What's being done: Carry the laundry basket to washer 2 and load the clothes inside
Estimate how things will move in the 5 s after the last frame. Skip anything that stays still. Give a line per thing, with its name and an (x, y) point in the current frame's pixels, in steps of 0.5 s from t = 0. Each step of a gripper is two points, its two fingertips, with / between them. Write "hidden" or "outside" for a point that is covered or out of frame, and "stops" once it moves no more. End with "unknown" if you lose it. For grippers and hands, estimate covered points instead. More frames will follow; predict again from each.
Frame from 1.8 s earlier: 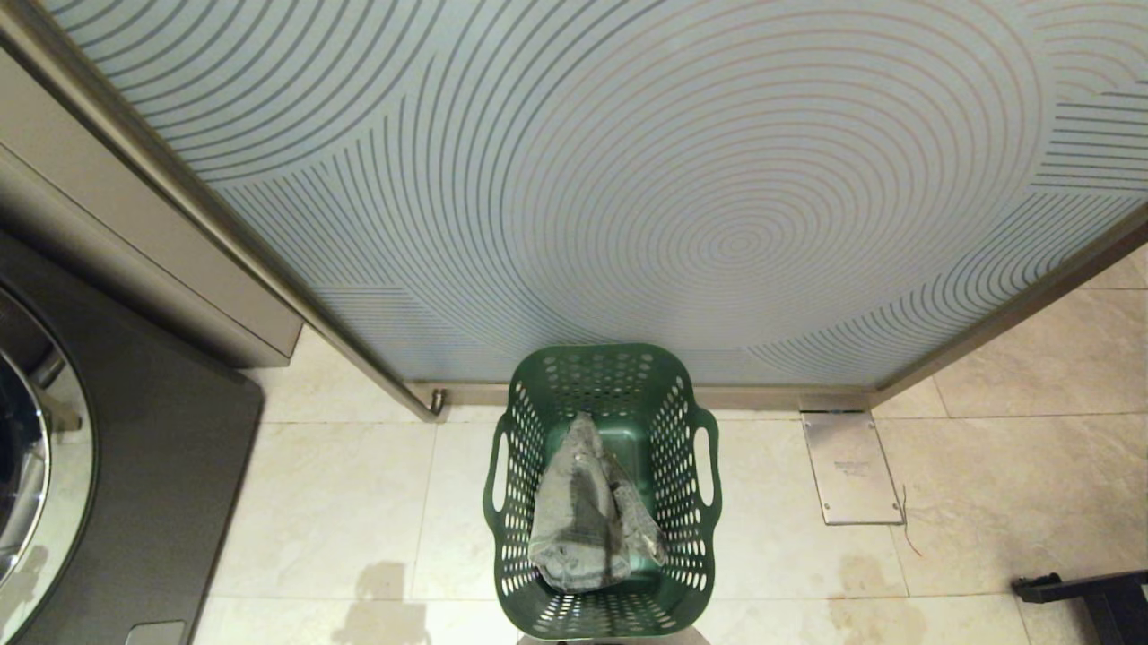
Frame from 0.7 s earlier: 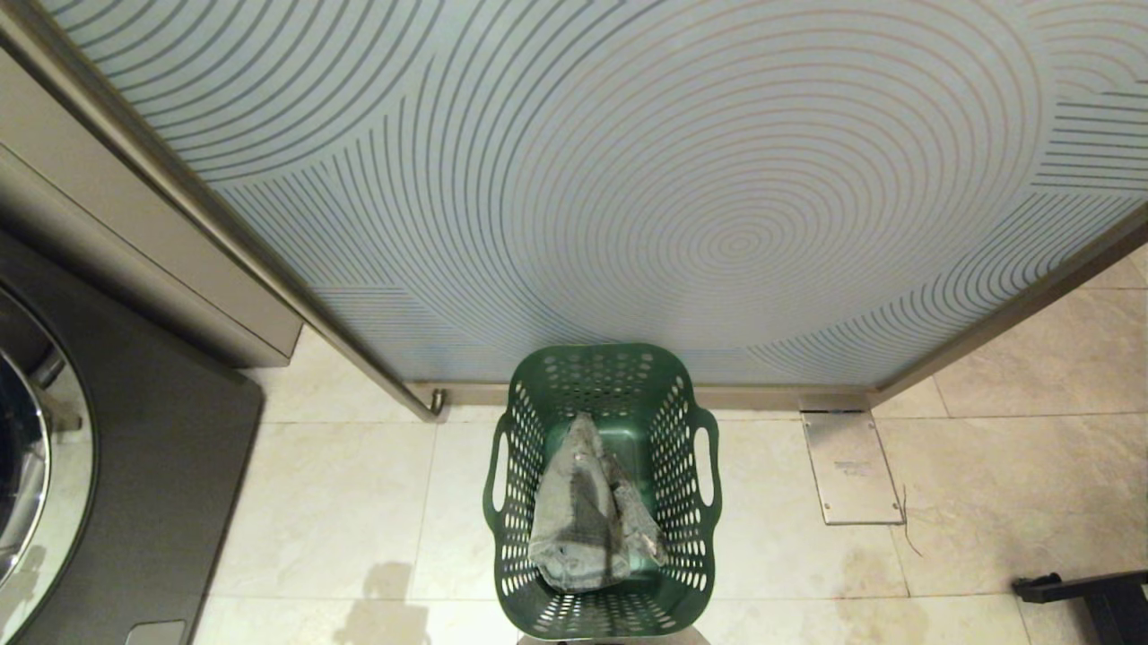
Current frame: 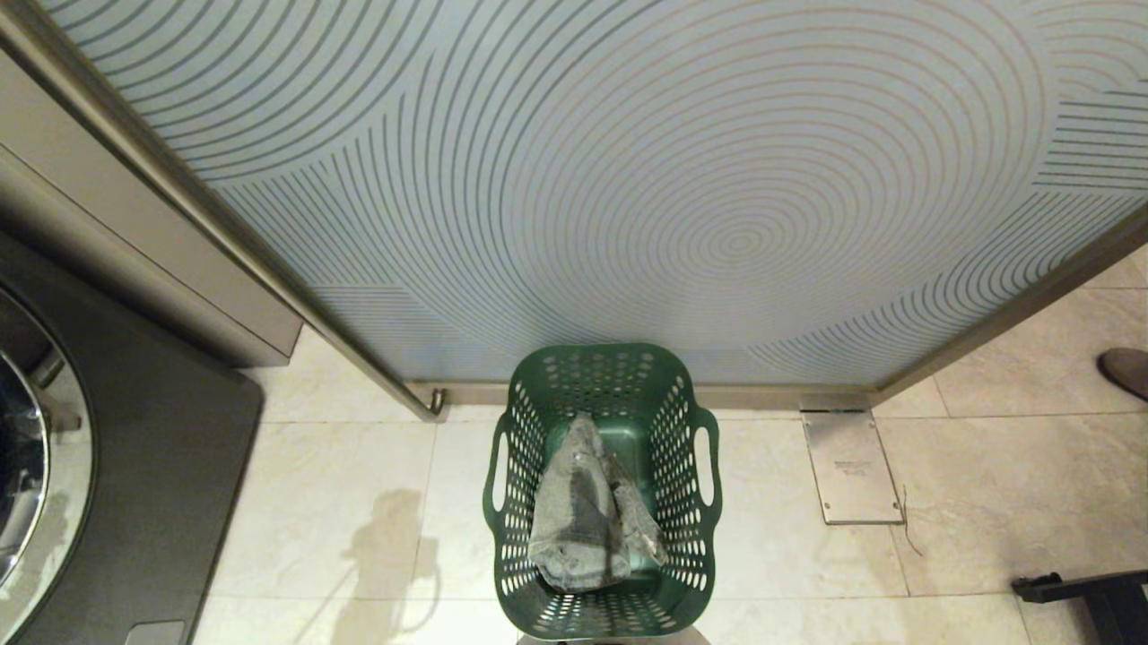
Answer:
robot's left gripper: outside (173, 597)/(177, 598) (296, 614)/(299, 615) (369, 588)/(371, 589) (352, 592)/(404, 602) (348, 574)/(425, 586) (337, 581)/(417, 593) (339, 578)/(419, 589) (365, 564)/(443, 573) (451, 539)/(524, 545) (488, 523)/(559, 529)
robot's right gripper: outside (997, 436)/(1001, 437) (845, 429)/(848, 429) (759, 462)/(767, 462) (751, 487)/(806, 488) (745, 455)/(814, 462) (732, 433)/(805, 440) (706, 416)/(776, 424) (659, 426)/(726, 430) (645, 447)/(713, 448) (647, 462)/(715, 464)

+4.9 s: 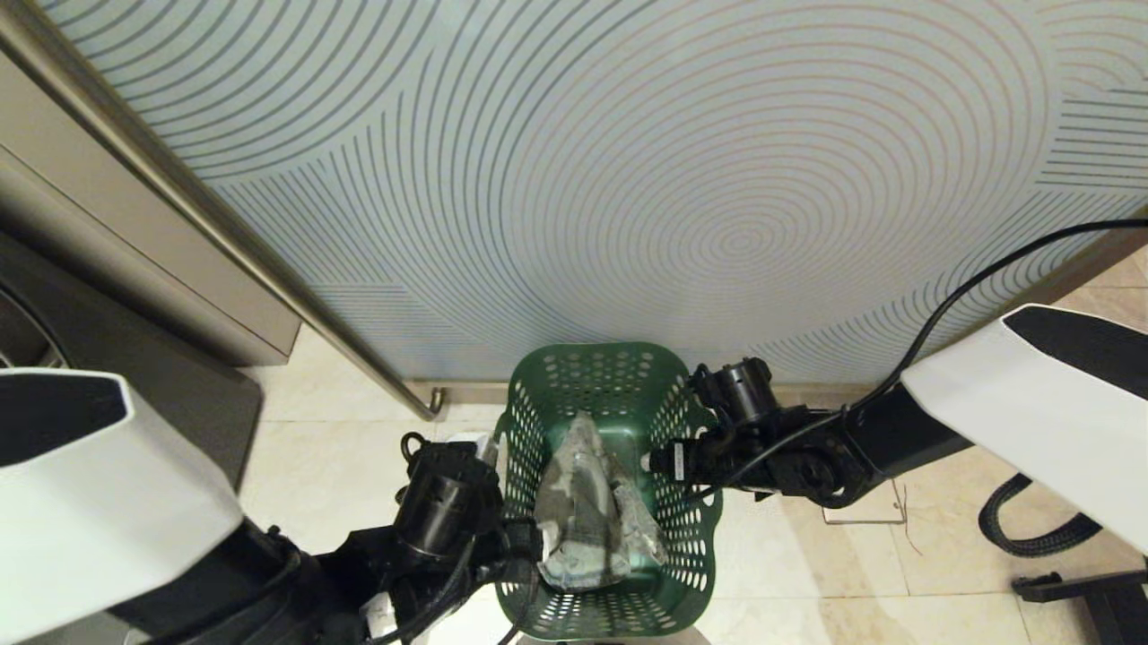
robot's left gripper: (485, 525)/(556, 531) (496, 498)/(566, 505) (493, 481)/(565, 490) (481, 477)/(552, 482) (472, 471)/(538, 475) (475, 474)/(538, 477) (485, 482)/(547, 486) (489, 488)/(550, 494) (499, 502)/(561, 511) (512, 514)/(576, 527) (516, 516)/(579, 530)
robot's right gripper: (646, 460)/(714, 462) (651, 467)/(720, 469) (653, 468)/(721, 470) (654, 471)/(723, 473) (656, 472)/(725, 473) (656, 475)/(725, 476) (655, 467)/(725, 469) (655, 445)/(725, 448) (644, 426)/(712, 432) (619, 424)/(684, 431) (600, 453)/(667, 459)

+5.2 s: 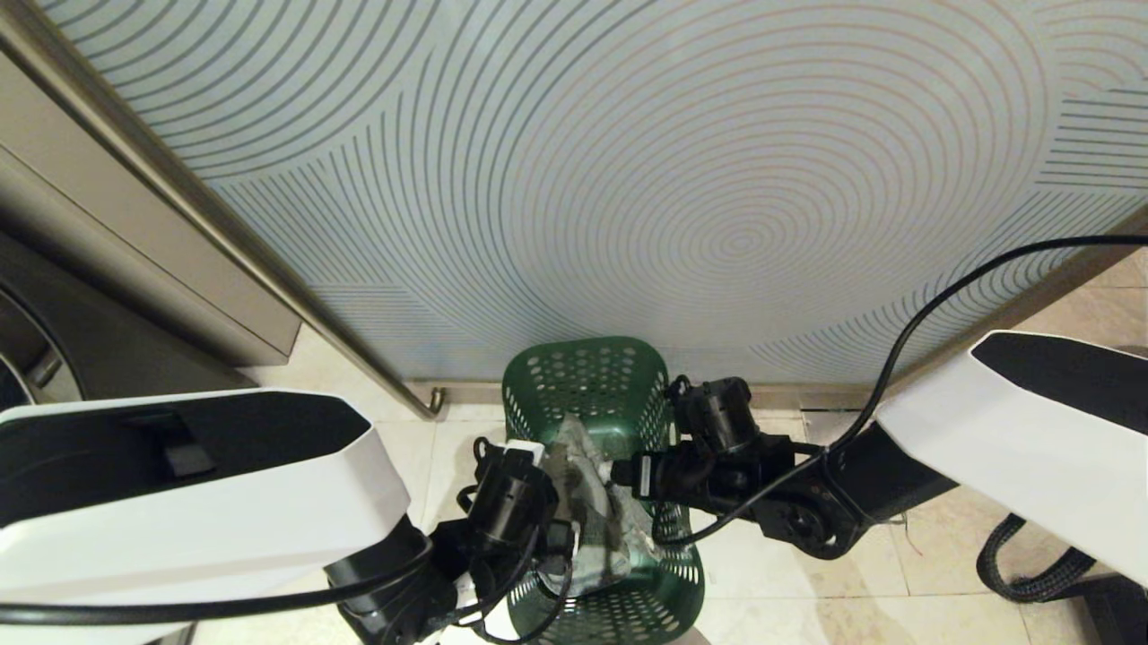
green plastic laundry basket: (594, 491) (605, 498) (619, 505) stops
grey clothes: (587, 514) (595, 521) (601, 527) (603, 529) stops
robot's left gripper: (519, 518)/(582, 532) (536, 530)/(601, 539) (546, 553)/(612, 554) (556, 560)/(622, 561) (561, 540)/(626, 535) (562, 538)/(627, 533) (563, 540)/(628, 536) (561, 539)/(626, 534) (568, 538)/(615, 534) (589, 536)/(595, 536) (593, 539)/(600, 538)
robot's right gripper: (602, 467)/(669, 472) (617, 475)/(685, 483) (633, 474)/(703, 482) (636, 477)/(707, 486) (640, 478)/(712, 487) (640, 481)/(712, 489) (638, 477)/(710, 485) (640, 479)/(711, 488) (651, 481)/(701, 487) (674, 483)/(680, 484) (677, 472)/(683, 473)

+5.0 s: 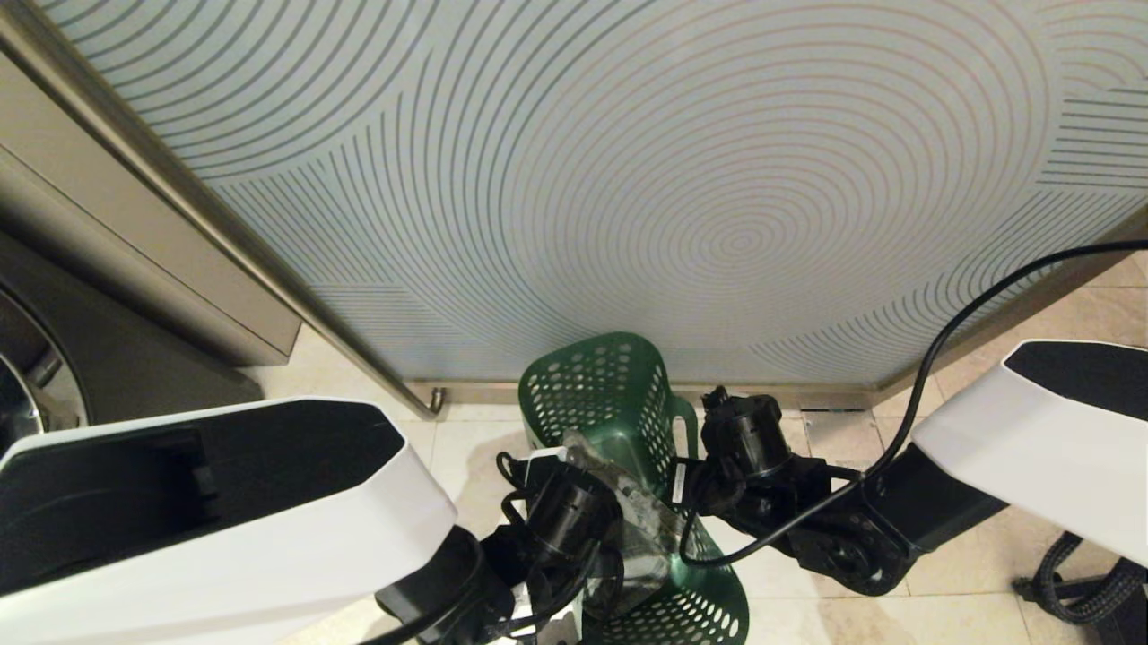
green plastic laundry basket: (624, 503) (621, 506) (625, 506) (630, 506) (629, 511) (626, 517) (627, 526) (633, 539) (639, 552) (646, 565) (649, 575)
grey clothes: (610, 530) (613, 532) (622, 535) (633, 538) (636, 546) (634, 552) (636, 562) (641, 575) (648, 589) (657, 606) (660, 618)
robot's left gripper: (593, 539)/(600, 538) (588, 549)/(596, 549) (599, 537)/(606, 537) (604, 537)/(612, 537) (603, 542)/(611, 543) (599, 543)/(606, 543) (599, 544)/(606, 545) (601, 542)/(608, 543) (612, 554)/(619, 555) (621, 565)/(629, 566) (621, 568)/(629, 570)
robot's right gripper: (677, 472)/(683, 473) (668, 471)/(674, 471) (671, 443)/(677, 444) (678, 437)/(685, 438) (677, 447)/(684, 448) (674, 453)/(681, 454) (674, 452)/(681, 452) (677, 456)/(684, 456) stops

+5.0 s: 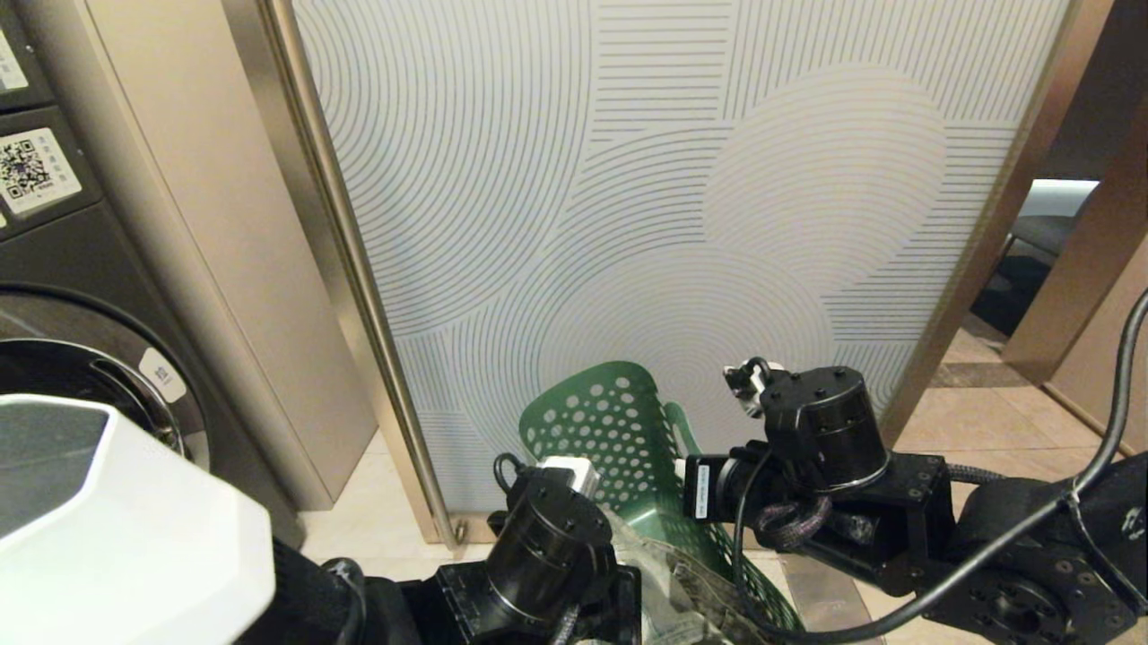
green plastic laundry basket: (649, 575) (660, 597) stops
robot's right gripper: (680, 464)/(687, 464) (695, 492)/(702, 491) (697, 492)/(704, 492) (703, 495)/(709, 494) (706, 498)/(713, 497) (711, 502)/(718, 501) (717, 506)/(724, 505) stops

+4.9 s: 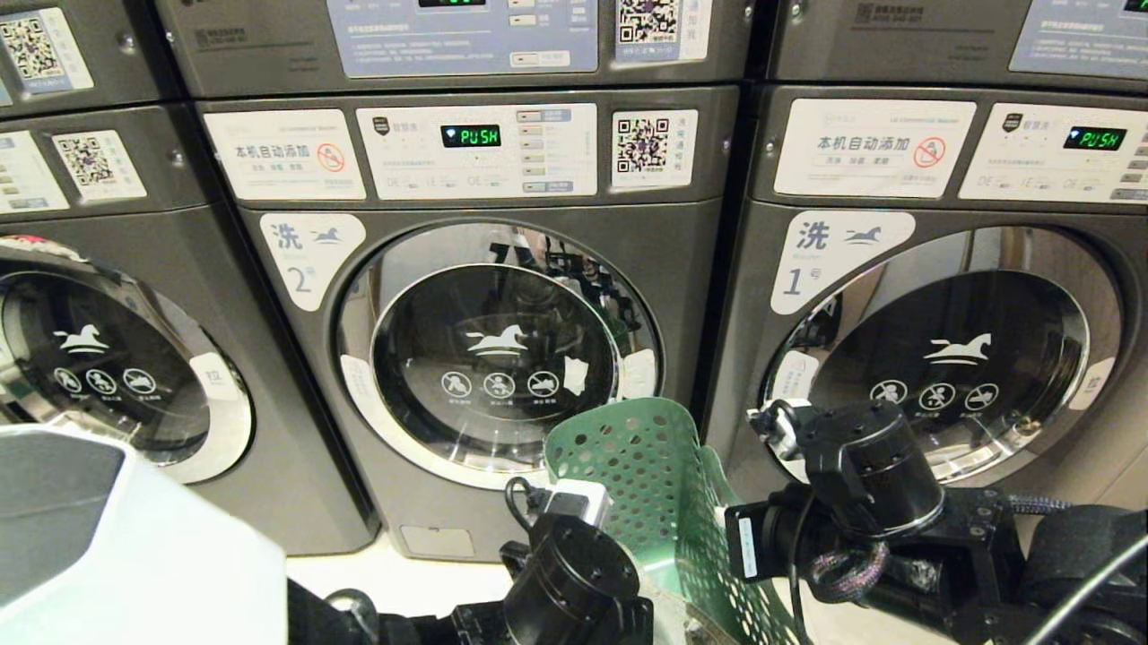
green plastic laundry basket: (665, 604) (666, 602) (667, 604) (667, 606) (667, 604) (673, 602) (683, 586) (708, 568) (731, 555) (751, 545) (755, 538)
grey clothes: (671, 636) (671, 634) (671, 635) (671, 636) (671, 636) (675, 634) (686, 625) (711, 618) (730, 613) (741, 606) (742, 599)
robot's left gripper: (624, 587)/(632, 589) (623, 590)/(631, 593) (622, 586)/(630, 588) (620, 587)/(628, 589) (622, 587)/(630, 589) (624, 591)/(632, 593) (627, 586)/(635, 589) (646, 561)/(655, 563) (661, 534)/(667, 535) (671, 522)/(675, 523) (671, 510)/(675, 511)
robot's right gripper: (720, 510)/(727, 509) (721, 510)/(728, 509) (721, 511)/(728, 509) (721, 510)/(728, 509) (722, 509)/(729, 508) (730, 510)/(736, 509) (739, 496)/(745, 495) (754, 475)/(761, 473) (764, 462)/(770, 461) (768, 459)/(775, 458) (770, 440)/(777, 439)

